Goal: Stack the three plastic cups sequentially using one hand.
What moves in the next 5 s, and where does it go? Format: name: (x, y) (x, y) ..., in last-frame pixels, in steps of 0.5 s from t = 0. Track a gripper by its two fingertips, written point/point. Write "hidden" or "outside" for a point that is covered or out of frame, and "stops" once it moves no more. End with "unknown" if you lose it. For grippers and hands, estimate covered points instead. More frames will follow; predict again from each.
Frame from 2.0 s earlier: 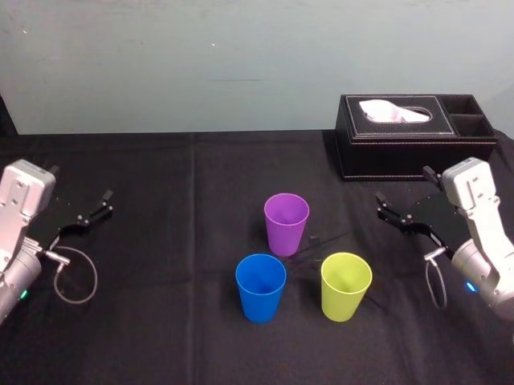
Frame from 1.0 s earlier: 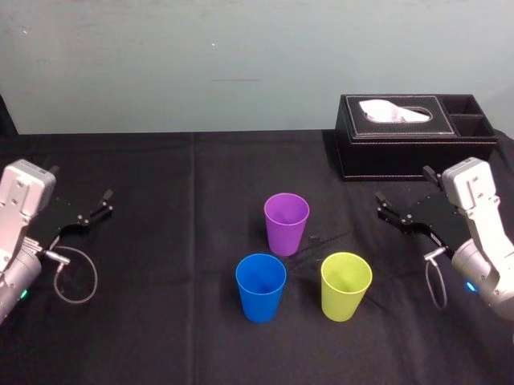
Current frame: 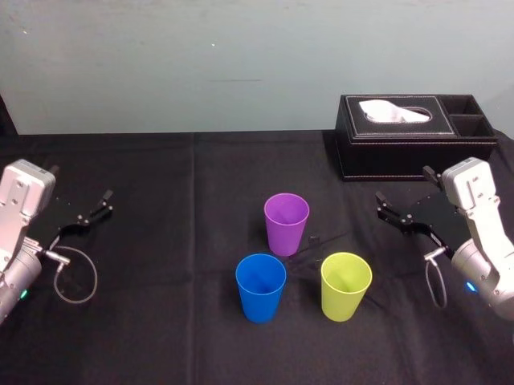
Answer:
robot's right gripper: (377, 191)/(420, 168) (377, 191)/(420, 168) (388, 193)/(433, 170) (409, 229)/(447, 197) (403, 283)/(431, 239) (379, 317)/(401, 273) (362, 318)/(382, 278) (351, 311)/(372, 274) (334, 307)/(355, 270) (322, 303)/(344, 265) (325, 297)/(342, 269)

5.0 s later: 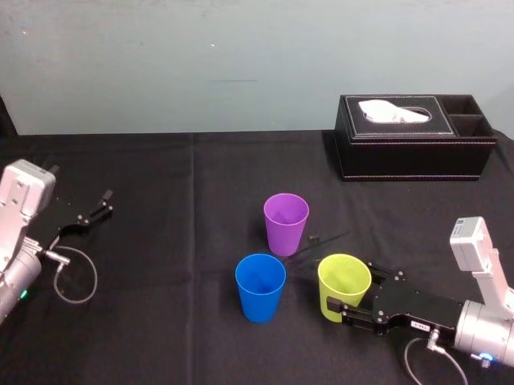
yellow-green plastic cup: (343, 287) (343, 287) (350, 275) (353, 240) (337, 206) (313, 191) (296, 184) (290, 188) (287, 191) (286, 202) (286, 210)
robot's right gripper: (325, 297)/(342, 269) (326, 297)/(342, 270) (332, 287)/(349, 260) (335, 247)/(356, 222) (315, 203)/(337, 180) (287, 183)/(311, 163) (276, 188)/(299, 168) (270, 193)/(293, 172) (268, 195)/(290, 175) (266, 197)/(293, 172) (264, 199)/(296, 171)

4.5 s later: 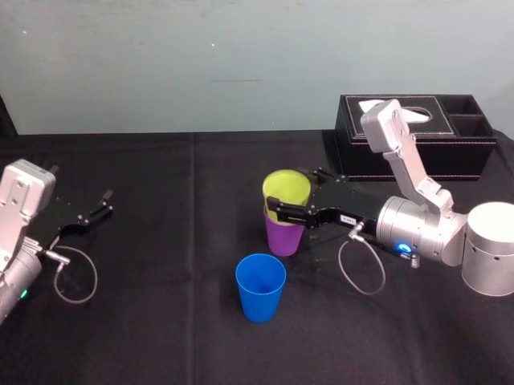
yellow-green plastic cup: (286, 202) (286, 210) (287, 217) stops
robot's right gripper: (266, 197)/(293, 172) (264, 199)/(296, 171) (280, 204)/(310, 172) (303, 256)/(328, 217) (293, 298)/(316, 256) (280, 312)/(302, 270) (267, 312)/(288, 270) (256, 309)/(278, 268) (244, 304)/(267, 263) (239, 300)/(262, 260) (241, 294)/(259, 265)

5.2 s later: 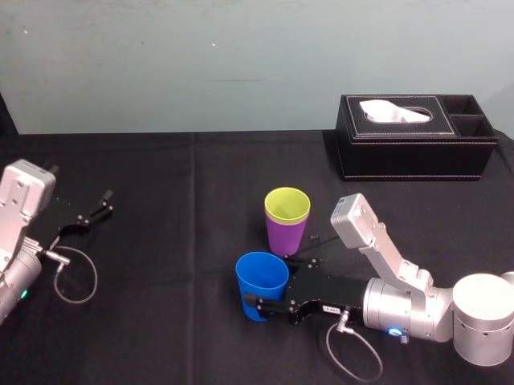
blue plastic cup: (261, 286) (270, 276) (284, 250) (300, 205) (301, 181) (298, 175) (294, 178) (291, 185) (289, 190) (288, 199) (286, 213)
robot's right gripper: (242, 294)/(259, 265) (244, 292)/(261, 263) (264, 256)/(284, 228) (278, 205)/(301, 180) (279, 181)/(302, 160) (276, 178)/(300, 156) (273, 180)/(296, 158) (270, 188)/(293, 165) (268, 195)/(291, 172) (267, 197)/(293, 170) (265, 199)/(296, 167)

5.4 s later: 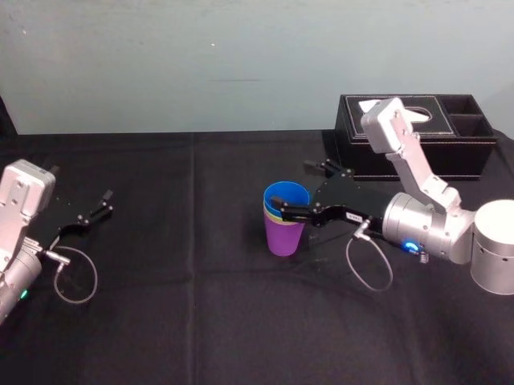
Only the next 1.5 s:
robot's right gripper: (270, 196)/(302, 164) (306, 185)/(340, 156) (344, 185)/(378, 161) (351, 186)/(386, 164)

